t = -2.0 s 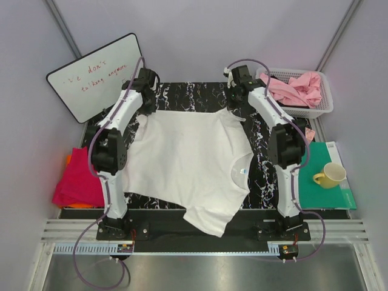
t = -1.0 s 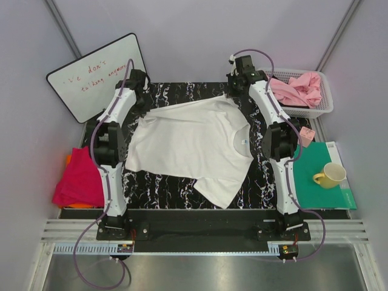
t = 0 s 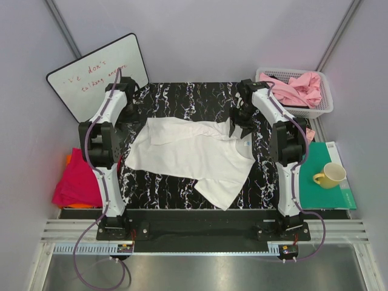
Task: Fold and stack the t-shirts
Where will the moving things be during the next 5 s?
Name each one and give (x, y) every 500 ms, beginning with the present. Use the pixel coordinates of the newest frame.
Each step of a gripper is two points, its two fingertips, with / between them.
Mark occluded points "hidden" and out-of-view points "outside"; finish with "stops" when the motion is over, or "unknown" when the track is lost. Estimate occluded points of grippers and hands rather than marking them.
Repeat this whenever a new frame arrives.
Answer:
white laundry basket: (294, 92) (294, 92) (294, 92) (293, 91) (290, 94) (291, 98) stops
light pink t-shirt: (294, 90) (294, 90) (294, 90) (293, 89) (292, 94) (295, 99) stops
small pink cube: (306, 136) (306, 136) (306, 136) (306, 136) (306, 138) (307, 140) (307, 142) (308, 144) (309, 145) (309, 145) hidden
robot's left gripper: (124, 130)/(135, 130) (127, 128)/(144, 126) (147, 127)/(157, 124) (149, 127)/(158, 124) (149, 128)/(159, 125) (149, 129)/(159, 125) (149, 129)/(159, 125) (148, 129)/(159, 126) stops
robot's right gripper: (230, 137)/(240, 138) (234, 128)/(252, 131) (254, 121)/(261, 127) (245, 115)/(252, 123) (230, 114)/(239, 121) (226, 112)/(236, 117) (232, 113)/(243, 118) (237, 109)/(249, 112) (242, 124)/(243, 124) (256, 130)/(256, 130) (270, 126)/(270, 126)

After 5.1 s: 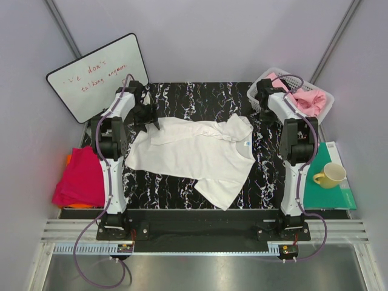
robot's left gripper: (147, 131)/(159, 128) (147, 132)/(159, 129) (146, 131)/(160, 128) (147, 131)/(159, 128) (148, 131)/(158, 128) (153, 128)/(153, 128) (141, 118)/(141, 118) (132, 121)/(149, 116) (146, 121)/(146, 121) (166, 125)/(166, 125) (161, 125)/(161, 125)
robot's right gripper: (271, 125)/(271, 125) (281, 126)/(281, 126) (269, 124)/(271, 125) (250, 127)/(261, 130) (227, 124)/(238, 126) (232, 127)/(232, 127) (233, 130)/(233, 130) (228, 131)/(242, 133) (230, 116)/(246, 118) (234, 124)/(242, 125) (240, 131)/(240, 131)

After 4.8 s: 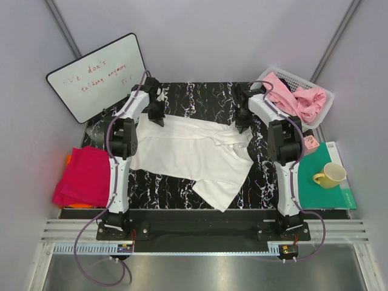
white t-shirt: (192, 154) (190, 150) (187, 145) (187, 145) (187, 145) (187, 145) (187, 145) (185, 144) (181, 145) stops
robot's left gripper: (164, 125)/(164, 125) (154, 124)/(154, 124) (148, 121)/(149, 121) (130, 134)/(148, 130) (130, 165)/(149, 158) (129, 167)/(148, 160) (124, 169)/(142, 162) (124, 171)/(141, 166) (126, 170)/(139, 165) (123, 167)/(130, 165) (119, 175)/(130, 171)
robot's right gripper: (241, 133)/(241, 133) (236, 123)/(236, 123) (230, 116)/(235, 116) (238, 122)/(257, 123) (233, 174)/(246, 180) (230, 186)/(242, 192) (216, 195)/(225, 200) (216, 193)/(216, 193) (218, 184)/(218, 184) (223, 183)/(223, 183) (226, 184)/(226, 184)

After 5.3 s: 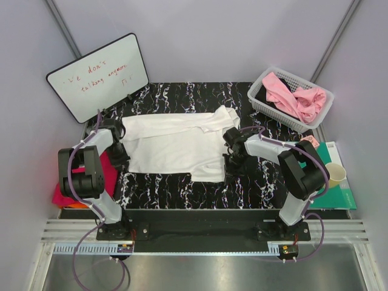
white t-shirt: (181, 144) (181, 144) (180, 139) (180, 139) (180, 139) (180, 139) (182, 136) (183, 133) stops
robot's left gripper: (123, 171)/(126, 170) (123, 164)/(123, 164) (117, 156)/(124, 153) (120, 163)/(126, 161) (121, 170)/(128, 168) (125, 168)/(125, 168) (120, 151)/(120, 151) (125, 132)/(125, 132) (119, 134)/(136, 126) (119, 138)/(137, 131) (134, 126)/(134, 126)
robot's right gripper: (226, 184)/(226, 184) (226, 181)/(226, 181) (227, 151)/(227, 151) (229, 154)/(229, 154) (229, 155)/(229, 155) (229, 156)/(229, 156) (231, 149)/(231, 149) (229, 132)/(229, 132) (230, 122)/(230, 122) (227, 119)/(237, 122) (236, 123)/(236, 123)

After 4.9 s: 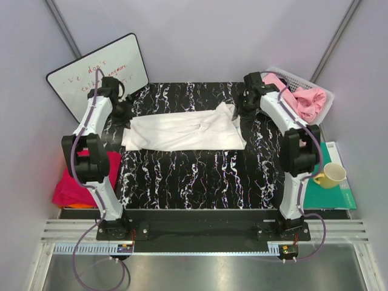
white t-shirt: (184, 130) (184, 130) (184, 132) (186, 142) (195, 154) (195, 154) (195, 154) (195, 154) (197, 150) (200, 142) (201, 139)
robot's left gripper: (129, 128)/(130, 127) (145, 123)/(145, 123) (144, 134)/(144, 134) (149, 163)/(149, 163) (190, 177)/(190, 177) (178, 142)/(179, 142) (171, 134)/(172, 134) (170, 135)/(170, 135) (159, 132)/(175, 131) (147, 136)/(168, 136) (156, 142)/(175, 140)
robot's right gripper: (234, 120)/(241, 122) (229, 148)/(229, 148) (225, 141)/(225, 141) (222, 127)/(222, 127) (217, 119)/(217, 119) (226, 103)/(226, 103) (224, 123)/(224, 123) (221, 133)/(221, 133) (222, 126)/(222, 126) (222, 112)/(222, 112) (221, 106)/(231, 108)

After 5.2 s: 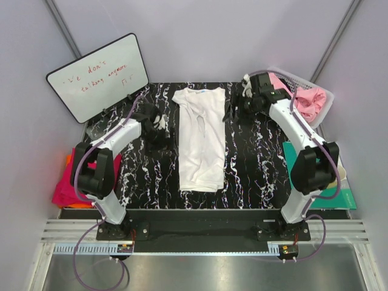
white t-shirt: (201, 139) (201, 139) (201, 139) (201, 139) (201, 130) (200, 122) (201, 119) stops
robot's left gripper: (161, 158)/(178, 154) (170, 183)/(183, 179) (181, 186)/(191, 181) (187, 187)/(187, 187) (183, 178)/(183, 178) (186, 141)/(186, 141) (185, 130)/(185, 130) (175, 127)/(190, 120) (173, 152)/(184, 147) (182, 151)/(188, 148) (186, 152)/(186, 152)
robot's right gripper: (223, 120)/(235, 124) (230, 181)/(242, 187) (219, 182)/(229, 187) (216, 185)/(217, 185) (215, 174)/(215, 174) (210, 144)/(210, 144) (215, 124)/(215, 124) (212, 120)/(225, 122) (227, 128)/(242, 131) (222, 141)/(232, 144) (223, 148)/(223, 148)

